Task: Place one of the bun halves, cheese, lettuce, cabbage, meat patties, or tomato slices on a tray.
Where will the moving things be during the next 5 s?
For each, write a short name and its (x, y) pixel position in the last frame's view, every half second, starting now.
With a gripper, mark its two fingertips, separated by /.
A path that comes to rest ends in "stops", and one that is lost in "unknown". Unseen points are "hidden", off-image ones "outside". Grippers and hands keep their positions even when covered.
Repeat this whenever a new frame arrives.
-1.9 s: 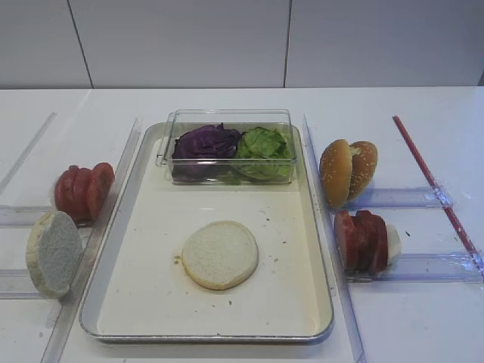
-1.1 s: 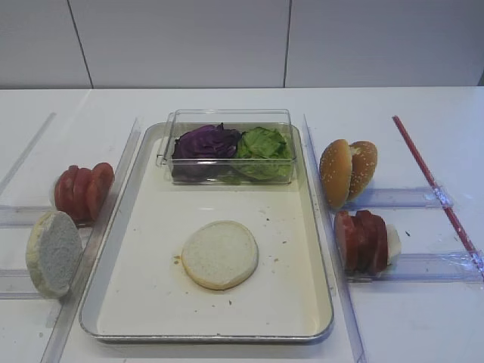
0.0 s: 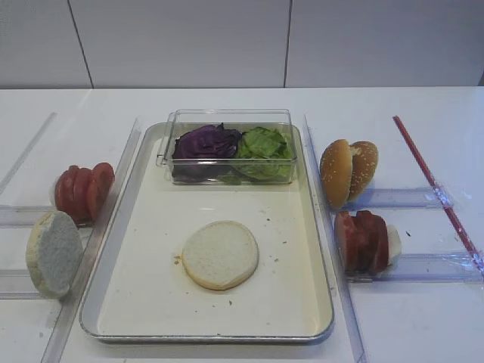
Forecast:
robot's right gripper: outside outside outside (467, 96)/outside (373, 72)/(425, 67) (295, 67)/(339, 62) (261, 78)/(301, 77) (247, 102)/(282, 100) (243, 126)/(277, 121) (243, 130)/(272, 126) (247, 144)/(274, 139)

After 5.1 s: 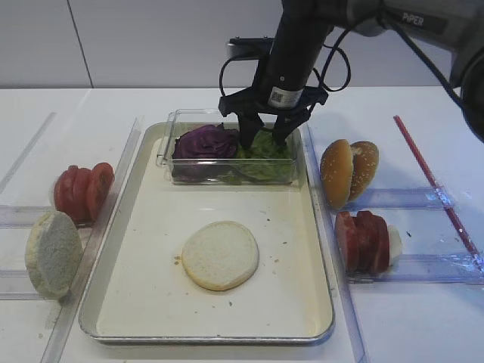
green lettuce leaf: (263, 144) (264, 146) (265, 146) (265, 146) (265, 146) (265, 148) (264, 148) (265, 145) (266, 118) (261, 123) (256, 136)
robot's right gripper: (247, 146)/(274, 141) (250, 150)/(274, 145) (254, 149)/(275, 145) (260, 148)/(270, 146) (255, 149)/(272, 146) (254, 154)/(271, 151) (261, 154)/(265, 153) (264, 150)/(266, 150) (265, 118)/(267, 117) (250, 107)/(253, 106) (254, 131)/(256, 130)

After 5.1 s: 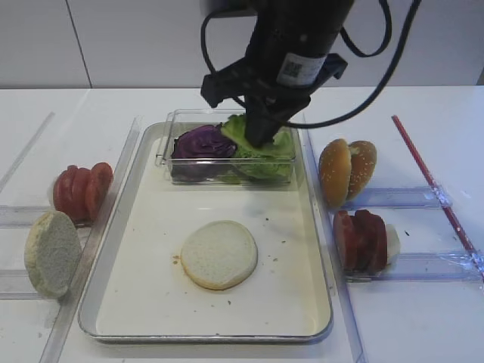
green lettuce leaf: (255, 138) (229, 203) (224, 225) (222, 226) (222, 228) (222, 231) (223, 234) (223, 238) (225, 244) stops
robot's right gripper: (252, 142)/(255, 141) (229, 211)/(232, 210) (221, 227)/(224, 226) (219, 228)/(221, 227) (216, 230)/(219, 229) (217, 243)/(220, 241) (218, 241)/(221, 240) (213, 243)/(230, 233) (204, 240)/(237, 223) (196, 146)/(230, 130) (194, 135)/(229, 119)

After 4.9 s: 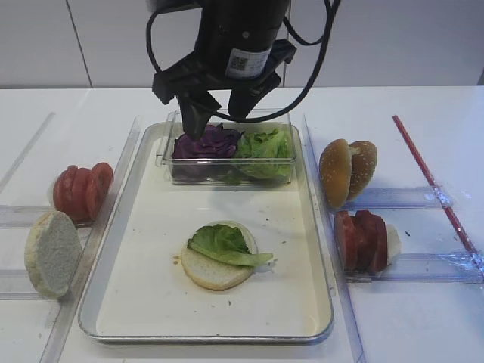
robot's right gripper: (194, 135)/(229, 119) (218, 125)/(253, 110) (310, 81)/(345, 76) (471, 160)/outside outside outside outside outside outside outside outside

